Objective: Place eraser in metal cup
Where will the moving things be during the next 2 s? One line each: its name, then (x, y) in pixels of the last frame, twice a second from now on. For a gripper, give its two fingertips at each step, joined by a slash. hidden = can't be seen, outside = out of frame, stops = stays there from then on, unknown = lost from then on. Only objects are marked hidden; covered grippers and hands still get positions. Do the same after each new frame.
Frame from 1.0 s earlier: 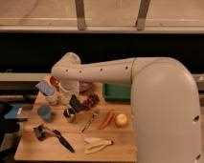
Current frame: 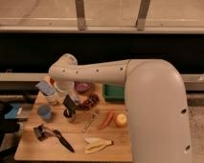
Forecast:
black eraser: (69, 104) (68, 107) (68, 109) (68, 111) (68, 112)
robot's right gripper: (65, 98)/(66, 97) (63, 101)/(64, 101) (60, 106)/(66, 101) (57, 110)/(72, 98) (57, 111)/(71, 97)

